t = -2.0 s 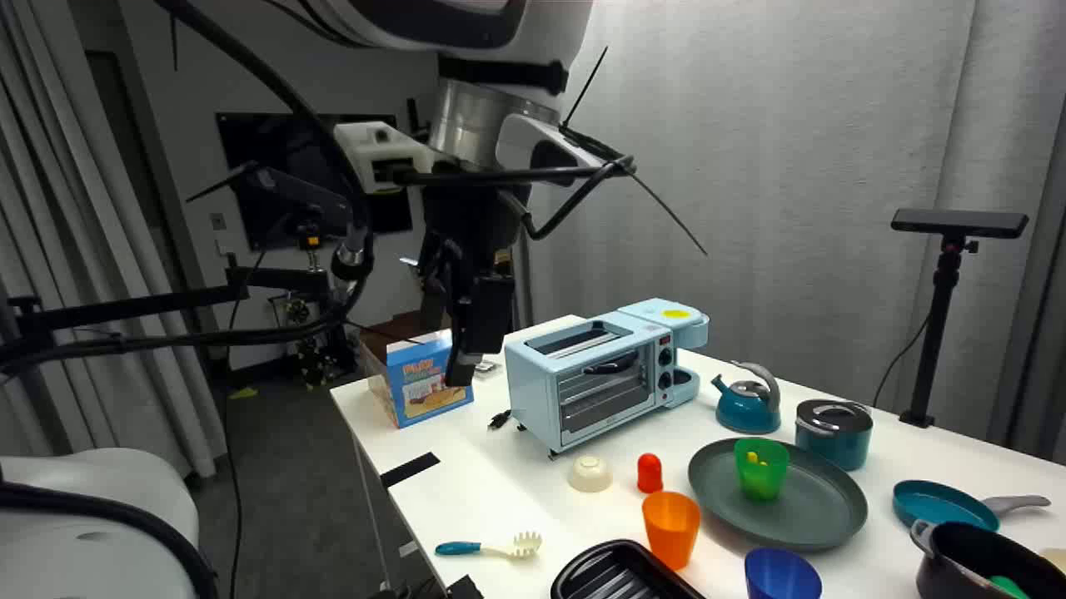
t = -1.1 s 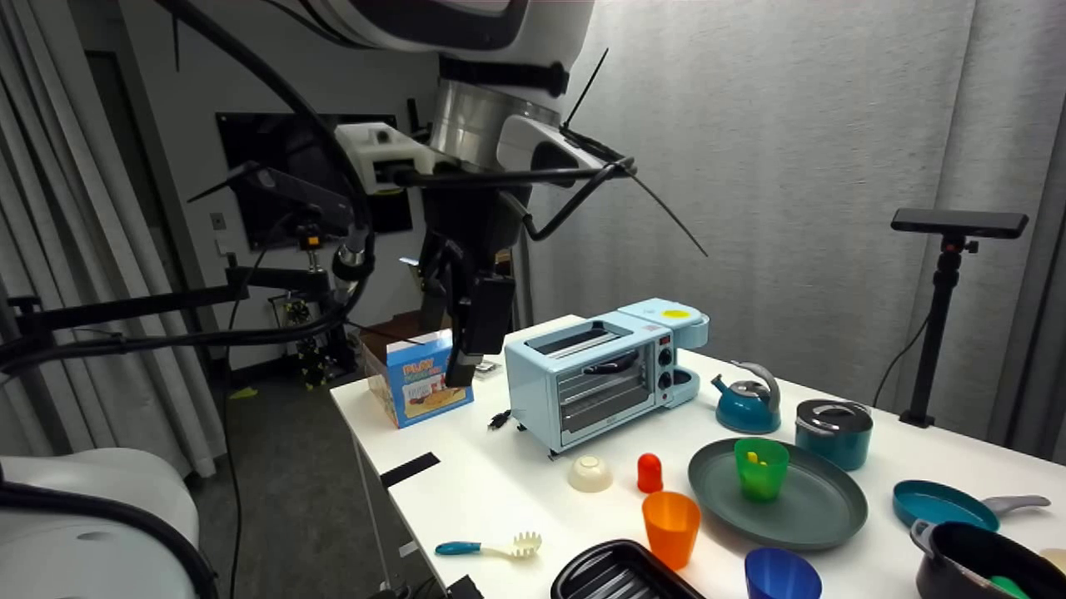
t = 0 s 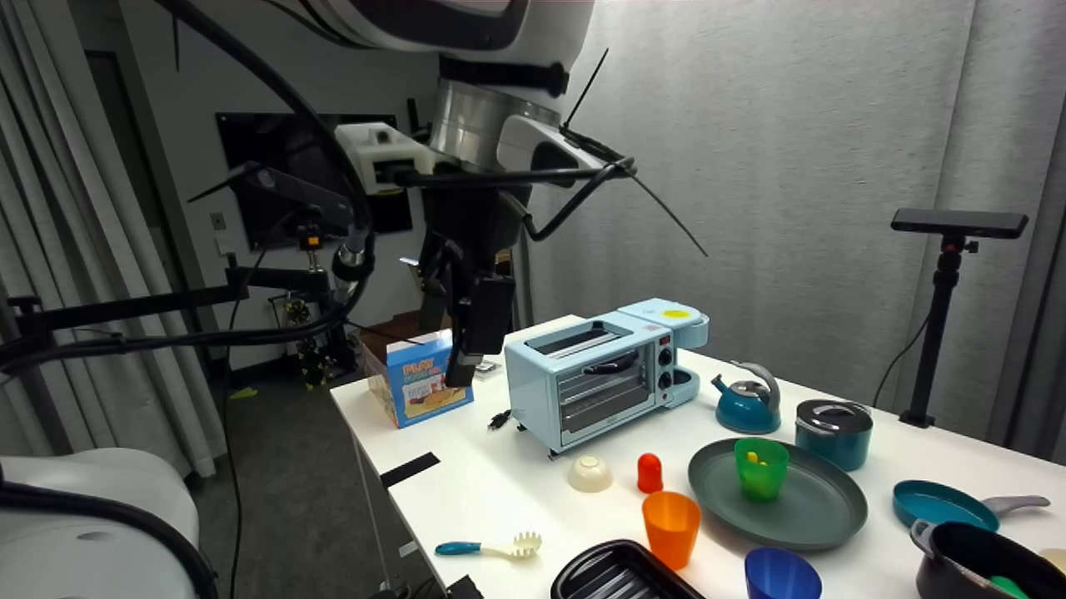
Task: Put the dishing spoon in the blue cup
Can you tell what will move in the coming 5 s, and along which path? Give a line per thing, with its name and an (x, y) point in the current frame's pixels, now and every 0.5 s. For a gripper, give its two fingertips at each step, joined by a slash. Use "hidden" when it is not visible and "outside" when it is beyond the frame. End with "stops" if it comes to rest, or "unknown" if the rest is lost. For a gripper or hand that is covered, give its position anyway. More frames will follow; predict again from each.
gripper: (459, 384)/(433, 333) (459, 384)/(433, 333) (489, 385)/(462, 333) (584, 369)/(552, 311) (680, 374)/(643, 315) (739, 403)/(705, 340) (777, 450)/(741, 378) (800, 484)/(762, 406) (801, 484)/(764, 405) (794, 487)/(765, 407) (784, 507)/(773, 429)

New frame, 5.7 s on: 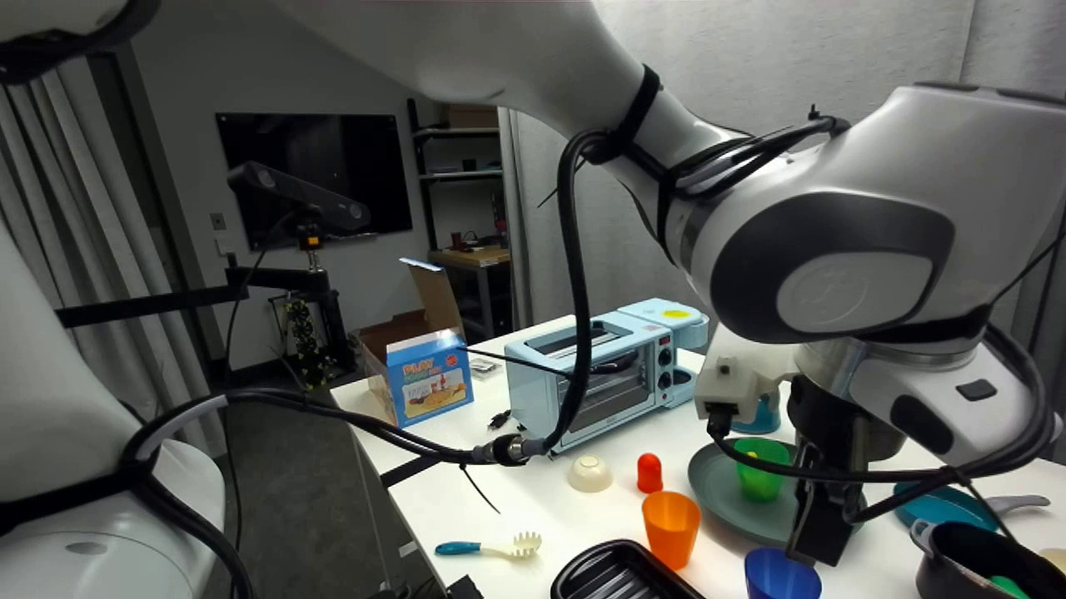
gripper: (801, 559)/(805, 481) outside/(815, 522) outside/(837, 557) outside/(861, 583) outside outside outside outside outside outside outside

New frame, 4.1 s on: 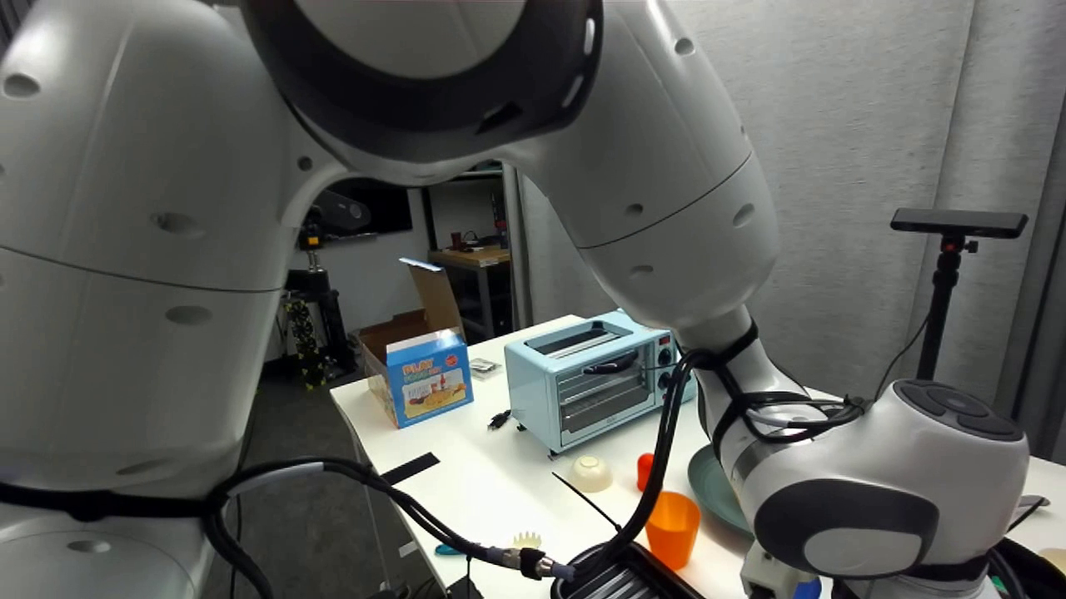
cream dishing spoon with teal handle: hidden hidden hidden hidden hidden hidden hidden (888, 582) (871, 553) (849, 516) (840, 506)
gripper: outside outside outside outside outside outside outside outside/(902, 593) (876, 525)/(877, 514) (848, 486)/(848, 476) (855, 506)/(855, 496)

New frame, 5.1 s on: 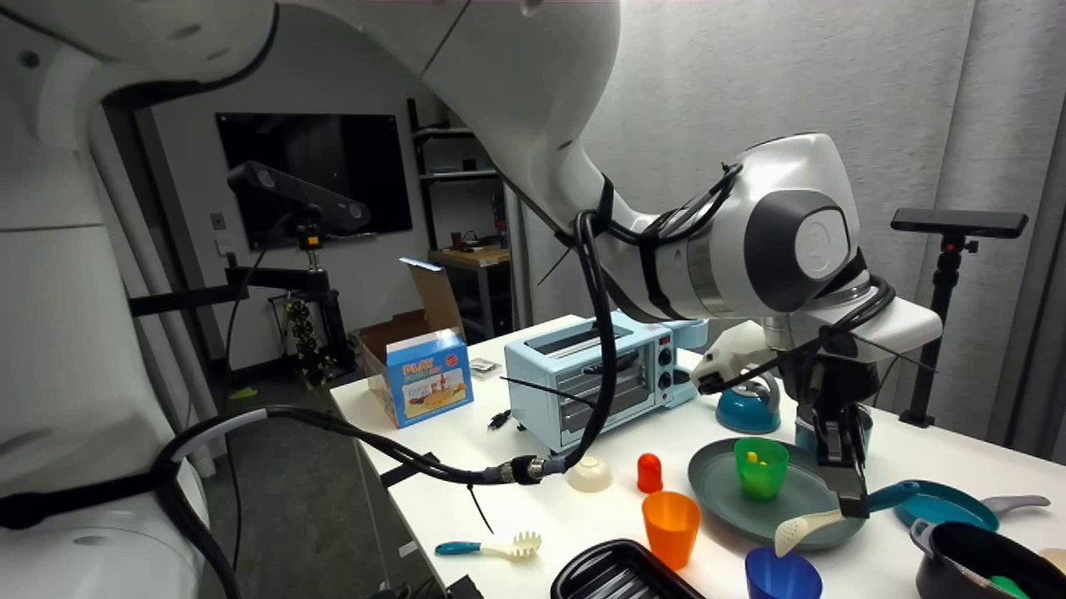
cream dishing spoon with teal handle: (843, 514) (849, 535) (849, 551) (830, 564) (812, 576) stops
gripper: (858, 514)/(858, 505) (865, 536)/(864, 526) (864, 550)/(863, 541) (838, 560)/(837, 550) (821, 564)/(818, 544) (820, 571)/(814, 524) (808, 562)/(797, 514) (774, 544)/(760, 500) (738, 535)/(724, 493) (720, 522)/(705, 483) (704, 521)/(688, 482)

